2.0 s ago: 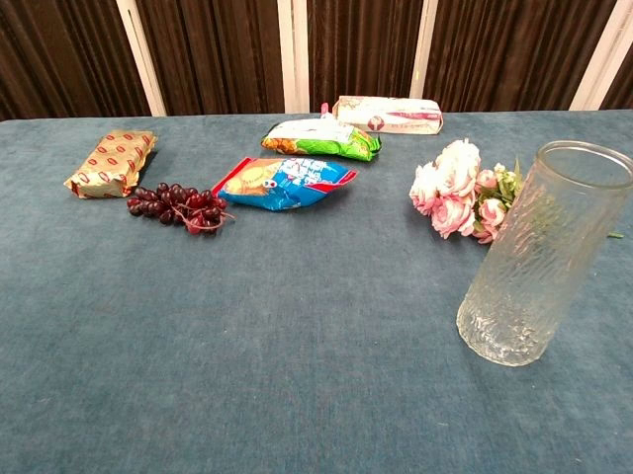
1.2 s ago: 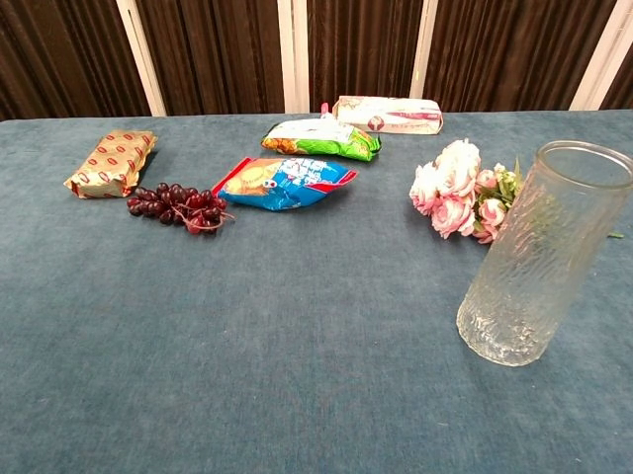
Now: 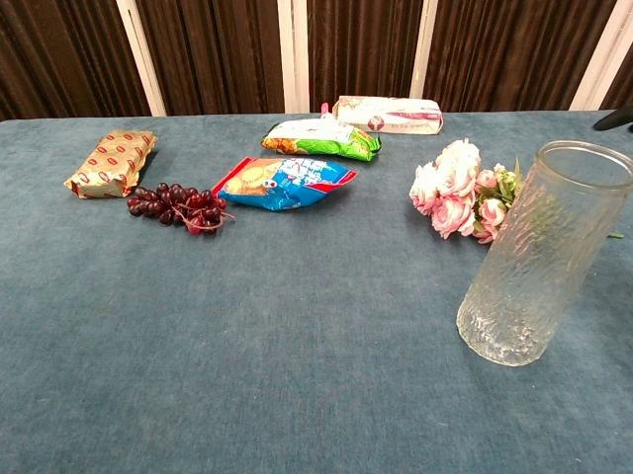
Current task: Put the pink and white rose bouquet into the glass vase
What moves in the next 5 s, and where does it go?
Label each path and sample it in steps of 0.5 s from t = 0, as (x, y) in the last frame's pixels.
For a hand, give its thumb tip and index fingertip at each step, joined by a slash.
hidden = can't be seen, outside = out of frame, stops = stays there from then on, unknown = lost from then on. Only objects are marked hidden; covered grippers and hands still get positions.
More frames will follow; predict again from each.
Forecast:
pink and white rose bouquet: (492, 197) (492, 197) (492, 197) (492, 197) (492, 198) (493, 200) (521, 155) (597, 61) hidden hidden hidden
white and black robot hand: (631, 198)/(594, 127) (578, 210)/(527, 137) (534, 223)/(494, 152) (509, 230)/(476, 164) (481, 237)/(471, 177) (474, 228)/(478, 178) (503, 175)/(511, 129) (590, 79)/(601, 35) outside outside outside

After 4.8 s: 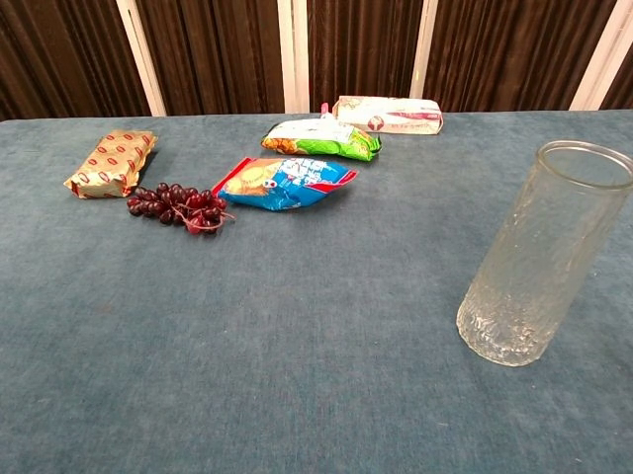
pink and white rose bouquet: hidden (631, 15) (629, 12) (629, 12) (630, 16) (629, 22) (620, 35) (606, 55) (595, 73) (580, 87) (581, 90)
white and black robot hand: outside outside outside outside (631, 0)/(608, 0) (631, 0)/(599, 0) (631, 0)/(583, 0) (619, 0)/(565, 0) (602, 6)/(552, 0) (582, 39)/(525, 14) outside

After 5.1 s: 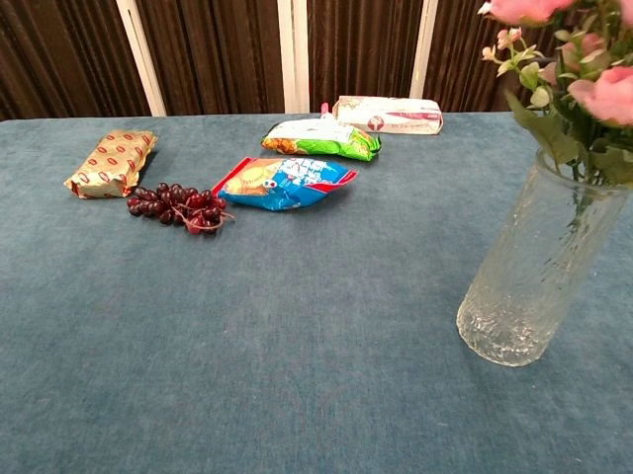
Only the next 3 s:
pink and white rose bouquet: (583, 90) (604, 108) (611, 116) stops

